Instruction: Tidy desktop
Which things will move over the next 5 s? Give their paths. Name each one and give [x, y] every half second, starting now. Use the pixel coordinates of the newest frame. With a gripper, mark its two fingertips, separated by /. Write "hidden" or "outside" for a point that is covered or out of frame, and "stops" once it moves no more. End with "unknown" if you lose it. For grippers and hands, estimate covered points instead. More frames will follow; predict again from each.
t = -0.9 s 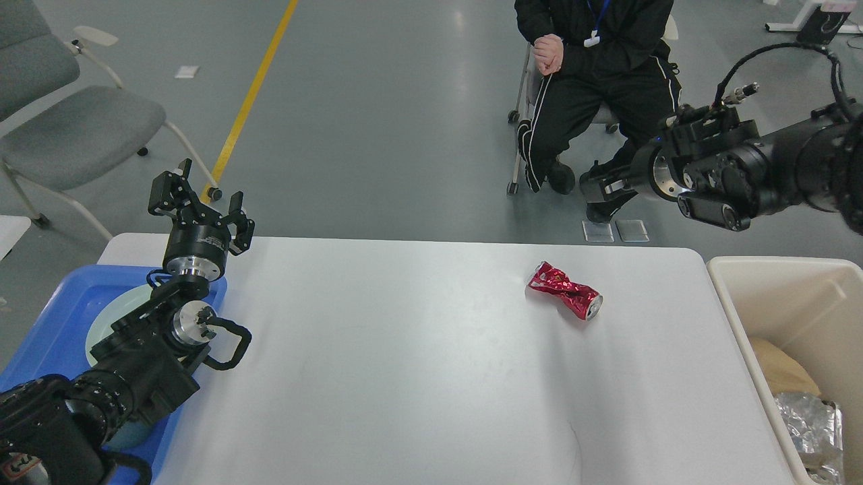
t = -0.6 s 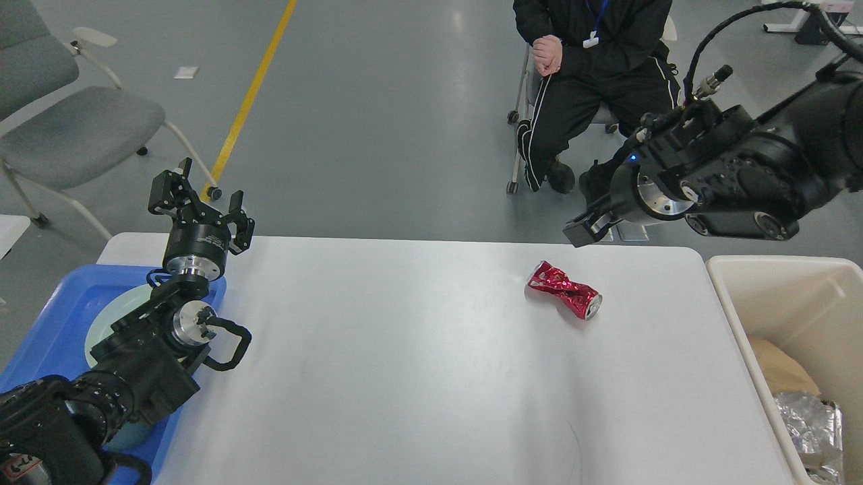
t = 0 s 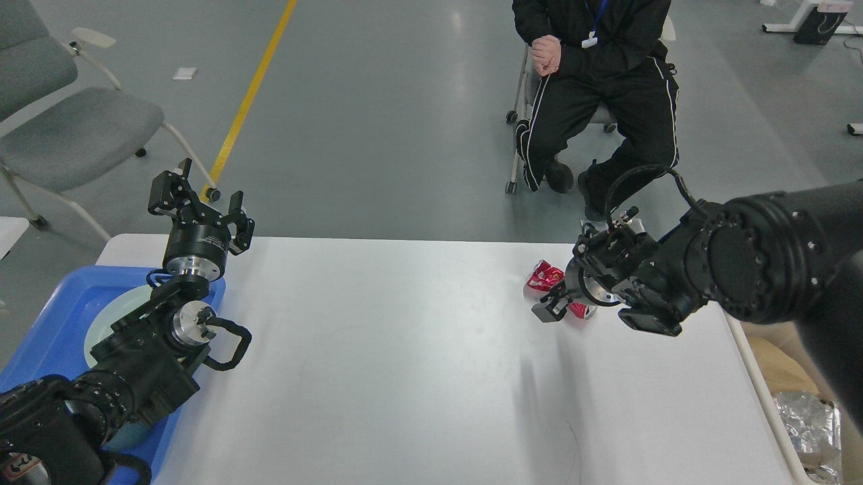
crushed red can: [565, 290] [565, 290] [565, 290] [565, 290] [565, 290] [565, 289] [563, 278] [582, 225] [697, 202] [806, 288] hidden
robot's right gripper: [539, 303]/[575, 266] [538, 310]/[572, 277] [556, 309]/[592, 278] [578, 308]/[611, 280] [578, 310]/[606, 285] [578, 311]/[602, 290] [576, 303]/[596, 286] [593, 232]/[616, 215] [699, 221]/[728, 207] [811, 336]/outside [790, 302]/[855, 299]

